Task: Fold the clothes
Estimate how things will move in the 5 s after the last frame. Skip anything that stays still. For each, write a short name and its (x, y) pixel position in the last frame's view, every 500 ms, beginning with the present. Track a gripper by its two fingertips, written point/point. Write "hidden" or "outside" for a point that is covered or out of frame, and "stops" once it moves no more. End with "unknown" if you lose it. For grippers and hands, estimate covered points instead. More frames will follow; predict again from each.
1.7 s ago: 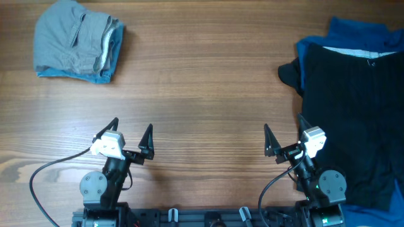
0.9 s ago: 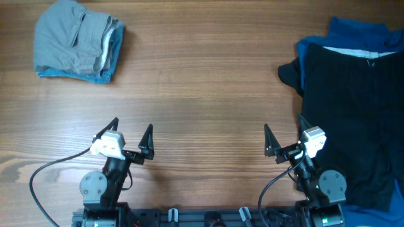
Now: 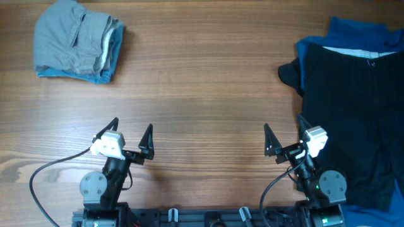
black shorts: (357, 126) (357, 126) (357, 126) (357, 126) (357, 126) (331, 125) (287, 123) (244, 120) (235, 120) (195, 110) (175, 105)
robot's left gripper: (118, 118)/(150, 124) (93, 96)/(131, 97) (113, 83)/(145, 81) (115, 81)/(146, 77) (115, 81)/(146, 77) (115, 81)/(146, 77) (113, 78)/(145, 75) (75, 81)/(116, 75) (153, 71)/(170, 71) (172, 84)/(172, 84) (135, 82)/(141, 80)
robot's right gripper: (266, 124)/(297, 114) (269, 100)/(300, 99) (304, 48)/(324, 58) (310, 49)/(324, 58) (303, 49)/(318, 55) (322, 45)/(322, 45) (337, 32)/(338, 33) (134, 144)/(149, 128) (277, 49)/(297, 56) (281, 62)/(303, 70) (259, 93)/(271, 96)

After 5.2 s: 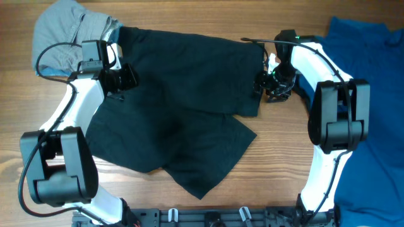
black shorts: (175, 105) (187, 101) (191, 100) (193, 96) (196, 91) (200, 86) (202, 86) (202, 86) (202, 86) (202, 84) (208, 80)
robot's left gripper: (131, 79)/(139, 76) (128, 83)/(142, 77) (127, 101)/(145, 96) (122, 109)/(144, 103) (141, 112)/(141, 112) (130, 105)/(130, 105) (120, 111)/(133, 106) (113, 141)/(126, 133) (123, 135)/(123, 135) (122, 140)/(123, 140) (97, 127)/(97, 127)
robot's right gripper: (252, 96)/(267, 101) (279, 70)/(291, 74) (261, 120)/(272, 123) (282, 66)/(294, 69) (266, 114)/(282, 119) (257, 153)/(261, 155) (283, 101)/(297, 106) (266, 95)/(277, 101) (268, 146)/(284, 155) (279, 130)/(279, 131) (285, 60)/(286, 60)

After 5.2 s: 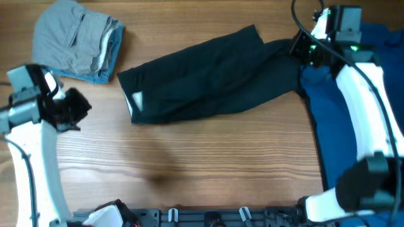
black shorts: (210, 78) (210, 78) (210, 79) (210, 81) (210, 81) (210, 83) (207, 83) (200, 87) (189, 95) (188, 102) (201, 105)
robot's left gripper: (86, 111)/(86, 110) (146, 99)/(160, 99) (153, 115)/(153, 115) (150, 119)/(157, 120) (146, 113)/(156, 115) (142, 123)/(142, 123) (123, 97)/(128, 96) (129, 122)/(149, 119) (118, 138)/(120, 137) (105, 133)/(121, 126) (116, 76)/(137, 73)
robot's right gripper: (287, 47)/(288, 47) (274, 51)/(275, 51) (274, 53)/(274, 53) (280, 51)/(281, 51) (281, 51)/(282, 51) (281, 53)/(281, 54) (270, 35)/(274, 36) (279, 79)/(298, 87) (270, 79)/(290, 84) (266, 127)/(279, 132) (271, 77)/(296, 84)

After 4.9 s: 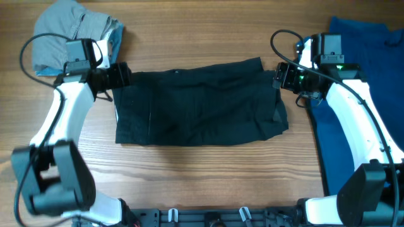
black shorts: (201, 105) (201, 105) (201, 105) (201, 105) (201, 105) (202, 105) (201, 104) (206, 103) (210, 103) stops
robot's left gripper: (108, 78)/(130, 74) (138, 78)/(140, 78) (130, 84)/(133, 83) (122, 77)/(142, 73) (121, 75)/(121, 75) (106, 98)/(108, 98) (113, 100)/(128, 95) (128, 100)/(138, 97) (134, 100)/(143, 96) (130, 103)/(133, 102) (121, 82)/(134, 80)
robot's right gripper: (272, 79)/(297, 86) (269, 70)/(293, 76) (264, 75)/(272, 76) (264, 76)/(264, 76) (269, 67)/(269, 67) (265, 52)/(267, 53) (261, 74)/(274, 76) (261, 77)/(273, 79) stops

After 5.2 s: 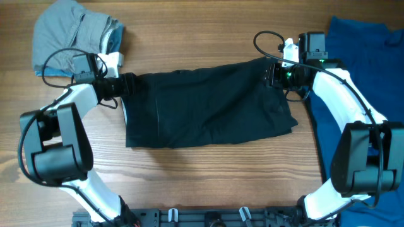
black shorts: (211, 106) (206, 109) (200, 113) (199, 115) (200, 116) (201, 117) (201, 117) (215, 117) (204, 117) (187, 116) (197, 119)
robot's left gripper: (130, 82)/(143, 81) (140, 88)/(140, 88) (120, 108)/(120, 108) (102, 136)/(105, 134) (113, 115)/(122, 110) (119, 116)/(120, 116) (94, 132)/(119, 116) (135, 126)/(142, 123) (98, 92)/(99, 92) (198, 102)/(198, 102) (199, 112)/(215, 111)
robot's right gripper: (261, 78)/(273, 80) (260, 80)/(272, 82) (271, 104)/(272, 104) (270, 108)/(273, 110) (269, 110)/(289, 115) (284, 137)/(285, 138) (261, 103)/(266, 105) (259, 104)/(265, 106) (259, 102)/(265, 104) (263, 101)/(268, 103) (256, 101)/(264, 104)

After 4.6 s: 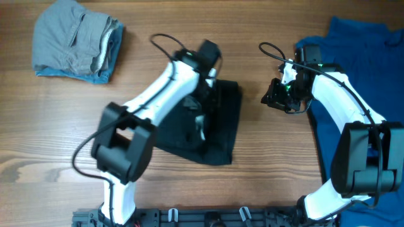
black shorts: (199, 122) (196, 119) (196, 119) (206, 120) (215, 122) (223, 123) (222, 123) (223, 117) (223, 110) (227, 109) (187, 82)
robot's left gripper: (210, 111)/(211, 111) (186, 93)/(205, 91) (148, 77)/(168, 74) (143, 76)/(165, 74) (134, 74)/(156, 71) (130, 73)/(152, 70) (177, 93)/(177, 93) (189, 137)/(189, 137) (172, 110)/(187, 99) (196, 122)/(213, 110) (181, 128)/(182, 127)
robot's right gripper: (262, 101)/(268, 103) (242, 104)/(254, 107) (209, 115)/(227, 119) (216, 121)/(231, 125) (210, 110)/(210, 110) (236, 117)/(256, 120) (261, 98)/(263, 98) (250, 101)/(250, 101) (253, 106)/(254, 106) (251, 113)/(252, 113) (252, 109)/(252, 109)

